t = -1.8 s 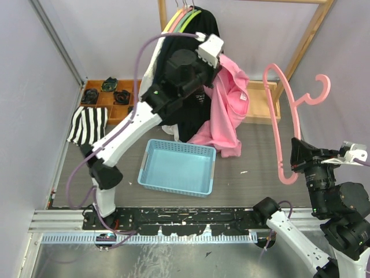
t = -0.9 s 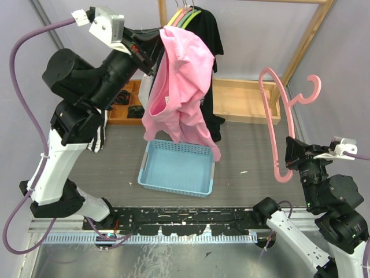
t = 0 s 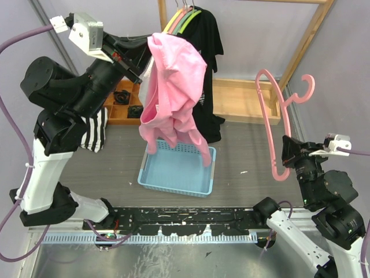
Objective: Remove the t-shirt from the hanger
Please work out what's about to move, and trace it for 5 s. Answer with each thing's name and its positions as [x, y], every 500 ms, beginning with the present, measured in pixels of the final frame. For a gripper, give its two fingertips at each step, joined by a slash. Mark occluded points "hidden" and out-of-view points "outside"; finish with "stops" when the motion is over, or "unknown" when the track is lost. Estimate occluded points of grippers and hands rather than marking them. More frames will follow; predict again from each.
pink t-shirt: [173, 96] [171, 112] [177, 129] [183, 147] [182, 158] [182, 162] stops
pink plastic hanger: [279, 119] [273, 120] [269, 121] [266, 122] [260, 121] [254, 120] [252, 119] [252, 118] [250, 97] [248, 75] [246, 53]
robot's left gripper: [158, 37]/[158, 37] [162, 64]/[162, 64] [178, 92]/[178, 92] [184, 114]/[184, 114] [177, 140]/[177, 140] [170, 156]/[170, 156] [162, 163]/[162, 163] [147, 155]/[161, 159] [144, 151]/[160, 155] [151, 141]/[167, 147] [157, 136]/[174, 143]
robot's right gripper: [285, 135]/[287, 135] [278, 134]/[280, 134] [275, 135]/[277, 135] [273, 135]/[274, 135] [266, 132]/[267, 133] [260, 131]/[262, 131] [259, 131]/[260, 131] [258, 131]/[260, 131] [256, 127]/[258, 127] [252, 108]/[254, 108] [249, 68]/[251, 68]

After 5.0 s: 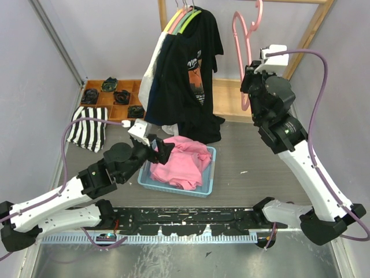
pink plastic hanger: [246, 51] [265, 45] [274, 41] [268, 40] [263, 38] [269, 36] [273, 36] [274, 35] [274, 35] [273, 38] [272, 39]
robot's left gripper: [157, 136]/[174, 143] [159, 125]/[178, 133] [160, 117]/[181, 127] [160, 116]/[182, 127] [156, 115]/[178, 126] [155, 114]/[178, 126] [150, 115]/[173, 125] [144, 113]/[168, 123] [141, 110]/[166, 120] stops
robot's right gripper: [250, 66]/[252, 66] [276, 55]/[278, 56] [272, 58]/[274, 58] [270, 53]/[272, 53] [265, 53]/[267, 53] [273, 47]/[275, 47] [275, 48]/[277, 48] [273, 48]/[293, 53] [274, 41]/[295, 45] [243, 43]/[262, 43] [189, 57]/[206, 54]

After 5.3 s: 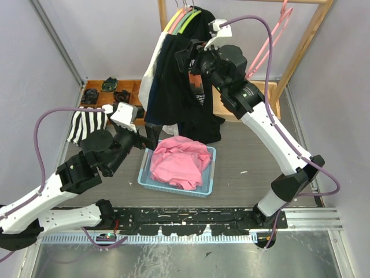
black printed t-shirt: [190, 79] [190, 79] [190, 79] [193, 79] [195, 79] [197, 79] [199, 79] [201, 79] [204, 80] [213, 79] [223, 79]
lime green hanger: [191, 30] [191, 30] [192, 30] [194, 30] [195, 30] [196, 30] [200, 31] [203, 31] [208, 32] [220, 35] [231, 38]
robot's left gripper: [138, 116]/[162, 125] [137, 118]/[160, 127] [137, 118]/[160, 127] [139, 119]/[163, 128] [141, 119]/[164, 128] [142, 119]/[165, 128] [146, 119]/[169, 129] [147, 120]/[170, 130] [149, 119]/[172, 129] [154, 118]/[176, 128] [153, 106]/[177, 117]
robot's right gripper: [176, 54]/[191, 53] [167, 49]/[181, 48] [172, 48]/[187, 49] [181, 49]/[196, 51] [181, 47]/[196, 49] [182, 51]/[197, 52] [194, 51]/[207, 52] [200, 51]/[204, 51] [207, 52]/[210, 52] [222, 46]/[226, 46] [231, 57]/[235, 57]

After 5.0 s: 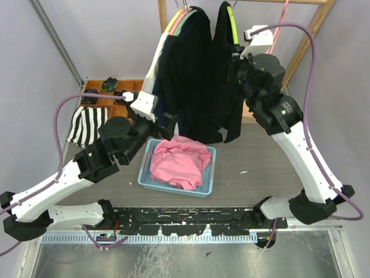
black printed t-shirt: [224, 79] [226, 88] [219, 97] [219, 100] [219, 100] [218, 101] [218, 101] [217, 101] [216, 103] [215, 104] [214, 105]
lime green hanger: [232, 38] [234, 51] [224, 63] [225, 66] [225, 67] [225, 67] [226, 67] [225, 68] [223, 71] [221, 73] [219, 74]
robot's left gripper: [154, 105]/[178, 115] [168, 69]/[193, 82] [196, 54]/[218, 66] [192, 45]/[215, 54] [204, 46]/[212, 49] [217, 58]/[217, 58] [204, 61]/[219, 77] [204, 41]/[222, 60] [216, 45]/[231, 64] [221, 48]/[230, 61] [225, 55]/[225, 55]
robot's right gripper: [232, 59]/[236, 59] [240, 82]/[243, 81] [233, 92]/[236, 91] [234, 96]/[238, 95] [234, 97]/[237, 96] [234, 96]/[237, 95] [234, 95]/[237, 94] [232, 97]/[235, 96] [231, 99]/[234, 98] [229, 103]/[232, 101] [228, 103]/[231, 102]

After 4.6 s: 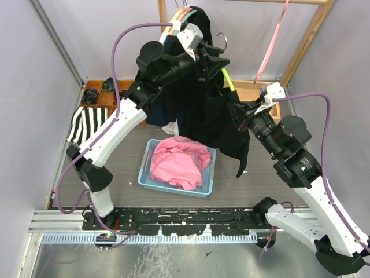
black printed t-shirt: [214, 104] [213, 105] [212, 103] [210, 98] [209, 97] [208, 97] stops
lime green hanger: [220, 74] [218, 74] [216, 69] [213, 61] [211, 59] [211, 58] [212, 59] [212, 59] [212, 60] [214, 63] [214, 64]
robot's left gripper: [223, 51]/[229, 60] [224, 55]/[224, 55] [216, 50]/[216, 50] [213, 38]/[213, 38] [211, 37]/[211, 37] [208, 34]/[208, 34] [206, 33]/[206, 33] [206, 32]/[206, 32] [207, 33]/[207, 33] [208, 37]/[208, 37] [208, 37]/[208, 37]
robot's right gripper: [229, 103]/[232, 101] [226, 105]/[233, 101] [229, 109]/[246, 101] [234, 117]/[249, 111] [241, 124]/[245, 123] [249, 127]/[249, 127] [242, 134]/[242, 134] [241, 136]/[250, 136] [237, 132]/[248, 128] [244, 123]/[246, 122] [248, 131]/[248, 131]

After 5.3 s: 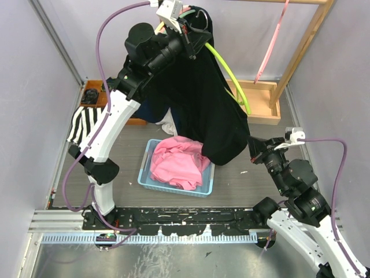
black printed t-shirt: [205, 99] [202, 107] [202, 114] [203, 117] [203, 117] [203, 117] [203, 117] [205, 117] [207, 117] [209, 117] [210, 116]
lime green hanger: [214, 65] [220, 85] [224, 102] [226, 109] [226, 107] [226, 107] [227, 108] [229, 108] [232, 108] [235, 108] [237, 108]
robot's left gripper: [208, 32]/[208, 32] [215, 47]/[215, 47] [222, 72]/[222, 72] [229, 82]/[229, 82] [229, 80]/[229, 80] [229, 79]/[229, 79] [227, 77]/[232, 80] [214, 79]/[224, 87] [213, 89]/[224, 97] [216, 89]/[216, 89] [216, 84]/[216, 84]
robot's right gripper: [248, 136]/[248, 136] [249, 128]/[260, 128] [263, 107]/[278, 106] [227, 99]/[242, 96] [228, 103]/[240, 100] [229, 105]/[237, 103] [231, 105]/[234, 104] [234, 105]/[237, 104] [236, 104]/[240, 103] [239, 105]/[242, 104] [243, 106]/[247, 106]

